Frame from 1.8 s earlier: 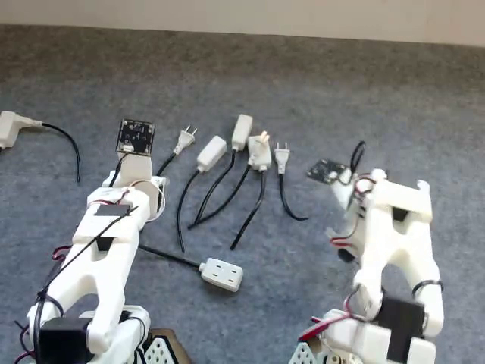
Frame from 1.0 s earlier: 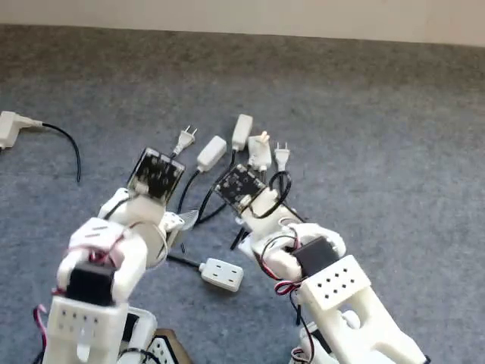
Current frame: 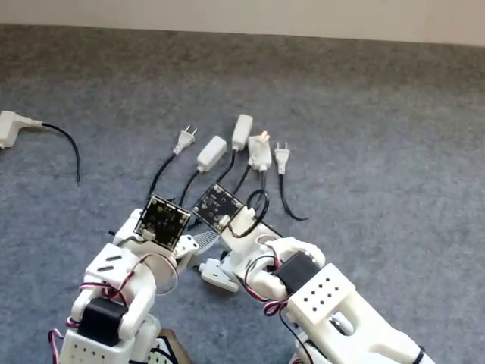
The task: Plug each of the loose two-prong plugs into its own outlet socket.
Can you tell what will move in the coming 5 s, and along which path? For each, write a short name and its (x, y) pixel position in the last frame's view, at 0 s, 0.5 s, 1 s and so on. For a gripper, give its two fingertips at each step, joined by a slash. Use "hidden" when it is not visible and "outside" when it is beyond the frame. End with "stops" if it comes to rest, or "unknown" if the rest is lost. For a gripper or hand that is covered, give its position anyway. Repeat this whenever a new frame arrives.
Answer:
white two-prong plug with black cord: (216, 246) (219, 233) (221, 218) (255, 236) (272, 244) (283, 246) (283, 246) (283, 246) (283, 248) (283, 246) (283, 243)
left gripper: (221, 231)/(174, 200) (215, 225)/(169, 202) (214, 222)/(168, 202) (205, 212)/(159, 198) (204, 210)/(158, 197) (205, 212)/(158, 197) (207, 214)/(160, 198) (209, 216)/(162, 199) (203, 210)/(155, 197) stops
right gripper: (229, 259)/(235, 251) (233, 247)/(239, 239) (238, 233)/(244, 226) (292, 254)/(298, 247) (308, 267)/(320, 257) (311, 275)/(331, 262) (293, 262)/(315, 249) (279, 253)/(302, 239) (277, 255)/(298, 241) (278, 254)/(293, 243) (279, 249)/(292, 239)

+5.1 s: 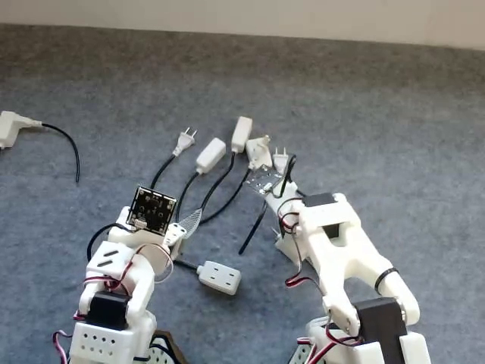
white two-prong plug with black cord: (283, 243) (265, 218) (241, 219) hidden hidden hidden (230, 222) hidden hidden hidden hidden
left gripper: (202, 209)/(154, 196) (200, 207)/(154, 194) (199, 212)/(154, 195) (208, 225)/(164, 193) (212, 226)/(166, 196) (216, 226)/(168, 200) (212, 221)/(162, 200) (198, 209)/(145, 196) (183, 197)/(128, 193) (179, 193)/(123, 191) (180, 193)/(123, 190)
right gripper: (279, 248)/(292, 238) (261, 229)/(274, 219) (241, 230)/(252, 219) (222, 258)/(232, 247) (225, 250)/(235, 239) (228, 241)/(238, 230) (230, 241)/(239, 230) (227, 252)/(238, 242) (225, 263)/(236, 254) (226, 274)/(237, 266) (226, 279)/(238, 271)

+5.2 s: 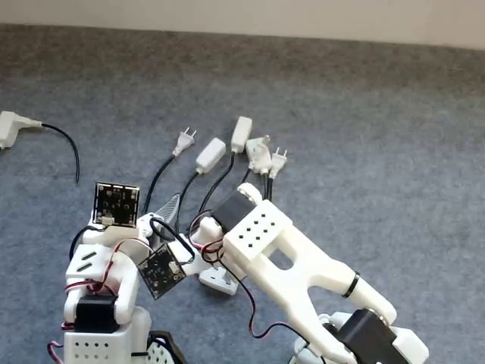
white outlet socket with black cord: (219, 278) (217, 279) (217, 279) (217, 279) (219, 279) (220, 278) (220, 279) (222, 282) (225, 276) (229, 270) (232, 265)
left gripper: (180, 193)/(123, 190) (180, 193)/(123, 190) (180, 194)/(123, 190) (180, 194)/(124, 190) (183, 196)/(126, 191) (185, 197)/(129, 191) (185, 197)/(129, 191) (186, 196)/(129, 191) (186, 199)/(130, 194) (186, 202)/(131, 197) (186, 205)/(132, 200)
right gripper: (226, 279)/(237, 271) (226, 281)/(237, 274) (225, 280)/(237, 273) (225, 280)/(236, 273) (227, 279)/(238, 272) (229, 278)/(240, 271) (230, 279)/(242, 273) (231, 284)/(246, 278) (257, 249)/(275, 241) (283, 214)/(304, 204) (309, 180)/(333, 167)

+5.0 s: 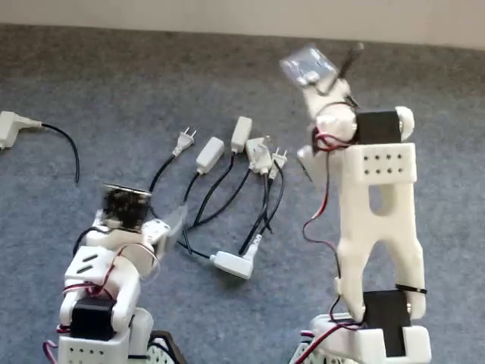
white two-prong plug with black cord: (252, 249) (252, 249) (252, 249) (253, 248) (257, 240) (260, 234) hidden hidden hidden hidden hidden
white outlet socket with black cord: (232, 265) (232, 265) (232, 265) (233, 264) (238, 260) (243, 256) hidden hidden hidden hidden hidden
white outlet socket with black cord: (241, 134) (241, 134) (241, 134) (241, 134) (242, 133) (236, 132) (226, 131) stops
white outlet socket with black cord: (210, 155) (210, 155) (210, 155) (210, 155) (211, 153) (207, 151) (199, 147) stops
white two-prong plug with black cord: (258, 152) (258, 152) (258, 152) (258, 151) (259, 150) (251, 147) (239, 143) stops
left gripper: (186, 205)/(132, 200) (197, 254)/(183, 227) (215, 269)/(215, 243) (226, 275)/(231, 249) (232, 273)/(237, 249) (220, 228)/(218, 209) (134, 158)/(121, 144) (42, 144)/(26, 133) outside outside outside
right gripper: (309, 180)/(333, 167) (321, 252)/(344, 247) (333, 240)/(357, 237) (335, 230)/(358, 226) (328, 229)/(350, 224) stops

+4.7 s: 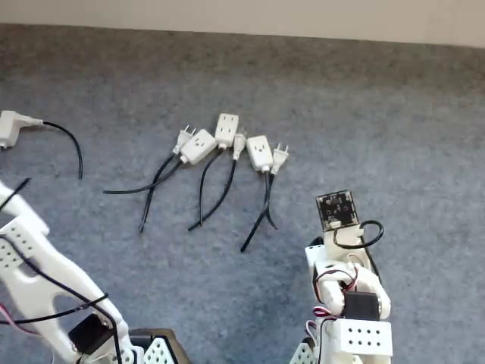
white outlet socket with black cord: (226, 130) (226, 130) (226, 130) (228, 129) (233, 130) (231, 132) (227, 128) (214, 174) (194, 253) (184, 284) (181, 269)
left gripper: outside outside (227, 138)/(206, 126) (235, 136)/(214, 125) (241, 137)/(222, 128) (237, 139)/(221, 130) (229, 140)/(215, 127) (212, 187)/(202, 171) (189, 265)/(184, 245) (181, 296)/(175, 274) (168, 267)/(162, 246)

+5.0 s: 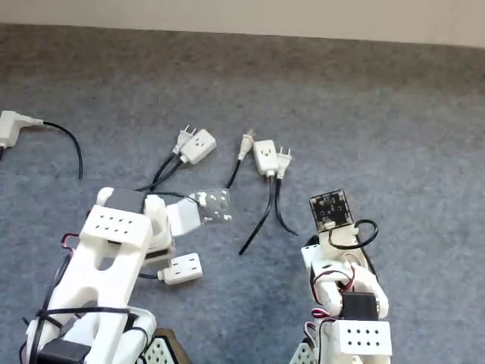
white two-prong plug with black cord: (184, 141) hidden hidden (184, 141) (171, 141) (199, 120) (243, 198) (286, 276) (283, 277) (280, 277) (277, 278)
left gripper: (168, 267)/(162, 246) (156, 210)/(137, 196) (168, 184)/(150, 171) (180, 158)/(164, 146) (171, 153)/(160, 146) (197, 131)/(188, 121) (239, 207)/(235, 196) (282, 284)/(282, 271) (231, 263)/(223, 254) (180, 243)/(165, 237) (129, 222)/(106, 220)
right gripper: (321, 229)/(343, 224) (321, 229)/(343, 224) (320, 229)/(343, 224) (320, 230)/(343, 224) (320, 230)/(343, 224) (318, 234)/(340, 228) (365, 239)/(388, 237) (413, 244)/(436, 246) (367, 259)/(382, 252) (321, 274)/(329, 258) (274, 289)/(275, 264)

